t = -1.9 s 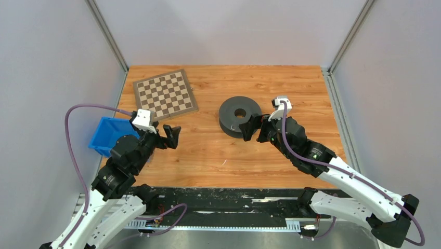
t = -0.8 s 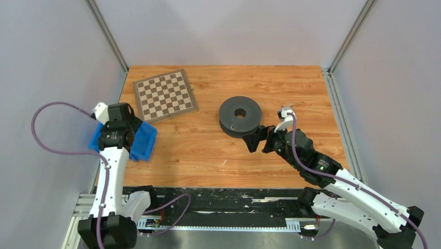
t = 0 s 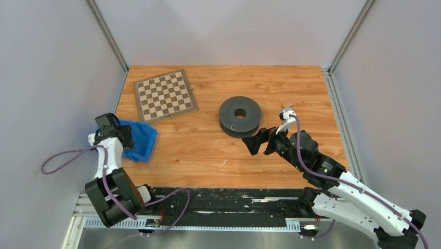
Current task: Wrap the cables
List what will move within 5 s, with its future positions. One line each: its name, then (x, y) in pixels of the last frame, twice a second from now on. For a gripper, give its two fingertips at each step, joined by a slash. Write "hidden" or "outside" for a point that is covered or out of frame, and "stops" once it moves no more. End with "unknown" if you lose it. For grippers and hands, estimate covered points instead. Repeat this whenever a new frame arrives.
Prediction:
robot's left gripper: (132, 142)/(130, 132) (136, 146)/(134, 137) (133, 147)/(132, 140) (131, 143)/(131, 143) (133, 130)/(133, 130) (142, 143)/(140, 139) (142, 142)/(140, 136) (140, 141)/(140, 141) (141, 129)/(141, 129) (142, 138)/(141, 136) (141, 138)/(140, 134)
robot's right gripper: (243, 138)/(261, 132) (242, 139)/(260, 133) (242, 138)/(260, 132) (242, 136)/(260, 130) (242, 135)/(261, 128) (245, 134)/(263, 127) stops

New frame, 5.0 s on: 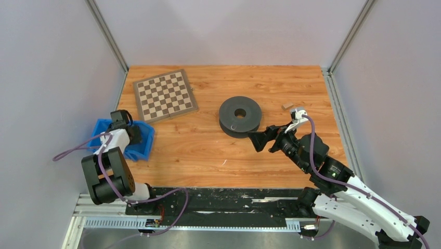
thin blue cable: hidden hidden hidden (129, 115) (140, 105) (174, 112) (191, 136) (189, 143) stops
robot's left gripper: (141, 138)/(140, 134) (146, 137)/(145, 136) (138, 129)/(138, 129) (130, 119)/(130, 119) (133, 81)/(133, 81) (177, 92)/(177, 92) (189, 128)/(189, 128) (183, 131)/(183, 131) (181, 131)/(181, 131) stops
robot's right gripper: (248, 133)/(266, 128) (247, 133)/(265, 128) (248, 133)/(266, 128) (248, 133)/(266, 127) (246, 132)/(264, 128) (240, 130)/(259, 127) (245, 119)/(262, 120) (254, 119)/(266, 122) (252, 121)/(255, 123) (250, 108)/(251, 108) (231, 117)/(232, 117)

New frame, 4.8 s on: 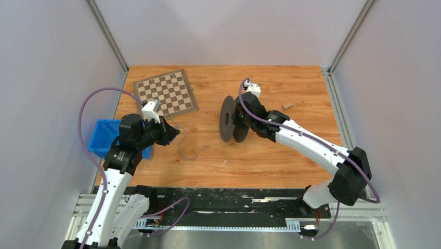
dark grey spool: (234, 119) (229, 123) (230, 124) (229, 126) (229, 127) (228, 127) (228, 128) (228, 128) (227, 128) stops
thin blue cable: (189, 144) (188, 144) (188, 144) (188, 144) (188, 144) (188, 144) (188, 144) (188, 144) (187, 146) (187, 150) (192, 157)
robot's left gripper: (179, 131)/(179, 131) (176, 131)/(176, 131) (176, 131)/(176, 131) (176, 131)/(176, 131) (176, 131)/(176, 131) (176, 131)/(176, 131) (176, 131)/(176, 131) (177, 130)/(177, 130) (182, 123)/(182, 123) (188, 148)/(188, 148) (190, 153)/(190, 153)
robot's right gripper: (234, 116)/(234, 116) (222, 117)/(223, 117) (222, 119)/(227, 120) (222, 120)/(224, 120) (218, 124)/(220, 123) (215, 122)/(220, 120) (216, 122)/(222, 119) (214, 121)/(226, 114) (202, 139)/(207, 121) (199, 155)/(195, 135) (188, 149)/(185, 137)

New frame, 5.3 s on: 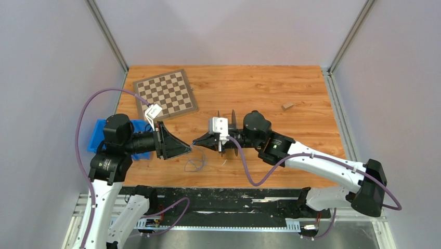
thin blue cable: (196, 159) (212, 163) (227, 162) (230, 158) (228, 159) (227, 159) (225, 163) (232, 159) (244, 150) (241, 151) (233, 152)
robot's left gripper: (190, 146)/(192, 148) (186, 127)/(193, 128) (200, 127)/(208, 129) (214, 136)/(220, 141) (222, 136)/(226, 144) (225, 140)/(225, 140) (224, 135)/(224, 135) (214, 130)/(221, 134) (216, 134)/(225, 136) (216, 131)/(216, 131) (215, 129)/(217, 130)
robot's right gripper: (193, 142)/(193, 142) (221, 156)/(221, 155) (244, 144)/(244, 143) (245, 136)/(245, 136) (241, 138)/(242, 138) (244, 137)/(244, 137) (241, 148)/(242, 147) (253, 137)/(253, 137) (266, 130)/(266, 130) (260, 134)/(260, 133) (244, 130)/(245, 130)

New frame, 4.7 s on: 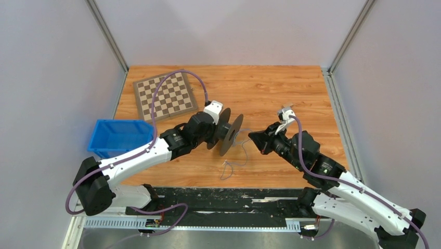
dark grey spool: (225, 131) (225, 137) (224, 140) (223, 142) (221, 143) stops
thin blue cable: (236, 151) (230, 153) (226, 154) (222, 155) stops
robot's left gripper: (215, 130)/(215, 130) (212, 126)/(216, 128) (203, 125)/(213, 131) (210, 135)/(218, 143) (210, 135)/(217, 142) (207, 137)/(214, 144) (219, 141)/(222, 146) (225, 141)/(225, 141) (223, 138)/(226, 141) (224, 139)/(225, 140) (210, 133)/(210, 133)
robot's right gripper: (250, 134)/(250, 134) (241, 131)/(242, 131) (233, 132)/(233, 132) (231, 133)/(231, 133) (232, 132)/(232, 132) (235, 131)/(235, 131) (235, 131)/(235, 131) (236, 130)/(236, 130) (235, 130)/(236, 130) (236, 130)/(236, 130) (231, 130)/(232, 130)

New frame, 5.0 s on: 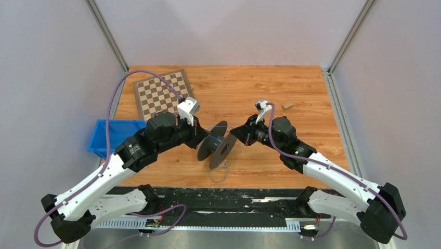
robot's left gripper: (210, 133)/(210, 133) (202, 146)/(202, 146) (203, 139)/(204, 140) (201, 135)/(208, 140) (200, 134)/(211, 142) (203, 132)/(212, 140) (204, 129)/(212, 137) (207, 131)/(213, 137) (211, 132)/(213, 134) stops

